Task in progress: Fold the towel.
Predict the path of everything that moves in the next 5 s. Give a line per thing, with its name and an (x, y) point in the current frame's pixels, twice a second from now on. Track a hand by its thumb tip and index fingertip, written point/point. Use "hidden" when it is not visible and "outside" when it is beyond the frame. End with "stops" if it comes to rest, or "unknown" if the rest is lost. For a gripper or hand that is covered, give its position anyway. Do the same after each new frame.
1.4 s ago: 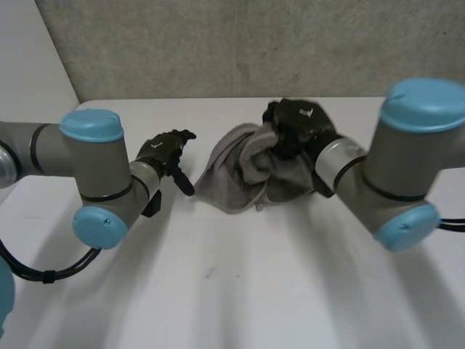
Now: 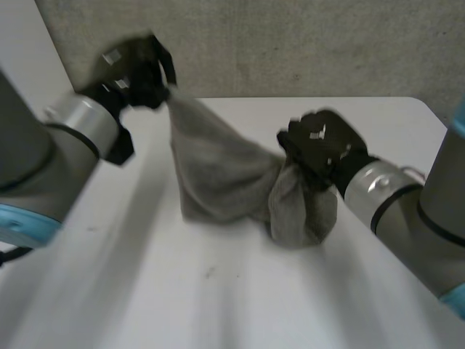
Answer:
grey towel: (247, 180) (232, 193) (219, 220) (219, 220) (221, 218) (223, 214) (222, 204) (213, 152) (210, 81) (250, 186) (255, 190)
left robot hand: (167, 95)/(174, 86) (133, 137)/(138, 130) (94, 178)/(97, 152) (162, 216)/(196, 163) (208, 228)/(251, 183) (224, 197)/(251, 170) (209, 160)/(223, 146) (166, 128)/(174, 118) outside (142, 176)/(149, 162) (127, 167)/(133, 153)
right robot hand: (294, 163)/(281, 141) (236, 171)/(222, 151) (217, 220)/(170, 167) (318, 225)/(288, 166) (342, 249)/(318, 188) (343, 249)/(320, 189) (307, 249)/(291, 188) (263, 179)/(256, 133) (302, 44)/(292, 37) (296, 205)/(281, 184) (326, 240)/(310, 193)

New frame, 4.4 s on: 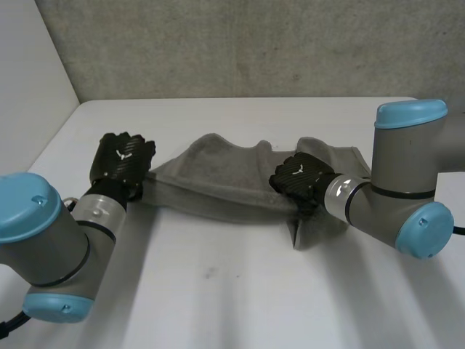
grey towel: (248, 185) (254, 190) (256, 190) (256, 190) (255, 189) (251, 183) (252, 169) (251, 140) (251, 163) (253, 168) (253, 169)
left robot hand: (145, 178)/(151, 164) (132, 167)/(138, 153) (113, 169)/(118, 156) (113, 171)/(118, 159) (113, 173)/(119, 160) (117, 174)/(122, 162) (140, 140)/(146, 127) (140, 136)/(147, 122) (141, 175)/(148, 161) (134, 179)/(140, 165) (133, 181)/(139, 167)
right robot hand: (288, 198)/(274, 185) (327, 236)/(307, 181) (319, 258)/(309, 230) (294, 271)/(280, 235) (296, 248)/(287, 222) (339, 206)/(329, 188) (354, 145)/(345, 131) (332, 145)/(321, 133) (329, 204)/(317, 186) (353, 237)/(343, 199) (352, 233)/(346, 196)

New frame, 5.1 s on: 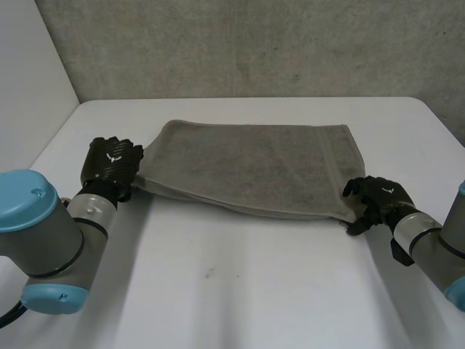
grey towel: (253, 169) (257, 179) (261, 208) (257, 131) (250, 56) (250, 134) (249, 181) stops
left robot hand: (133, 182)/(139, 167) (128, 212)/(136, 197) (128, 224)/(137, 208) (124, 110)/(131, 96) (109, 52)/(115, 38) (127, 142)/(135, 128) (138, 197)/(146, 183) (139, 199)/(147, 185) (142, 207)/(149, 192) (111, 238)/(139, 189) (116, 226)/(134, 197)
right robot hand: (350, 230)/(345, 194) (385, 207)/(378, 193) (388, 211)/(376, 197) (388, 106)/(378, 91) (396, 66)/(387, 46) (377, 176)/(368, 146) (368, 238)/(360, 199) (371, 228)/(368, 183) (381, 216)/(376, 203) stops

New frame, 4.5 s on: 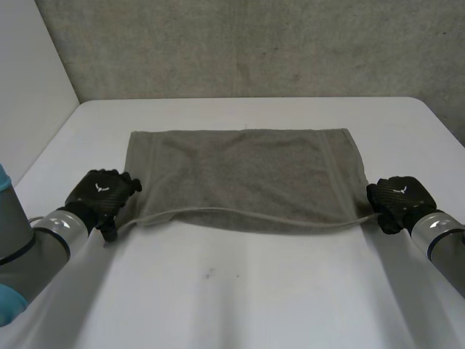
grey towel: (248, 180) (248, 180) (250, 185) (258, 211) (260, 218) (258, 211) (256, 204) (279, 206) (319, 211) (296, 213) (258, 214)
left robot hand: (111, 238)/(139, 189) (116, 226)/(134, 197) (121, 215)/(130, 203) (122, 213)/(132, 200) (124, 208)/(137, 184) (127, 201)/(143, 159) (130, 194)/(148, 135) (131, 201)/(148, 135) (133, 206)/(149, 139) (138, 203)/(156, 135) (145, 198)/(164, 129)
right robot hand: (382, 220)/(373, 206) (383, 218)/(375, 204) (386, 216)/(377, 202) (396, 214)/(385, 200) (398, 214)/(384, 192) (395, 217)/(377, 181) (393, 219)/(370, 171) outside outside outside (251, 203)/(209, 149)

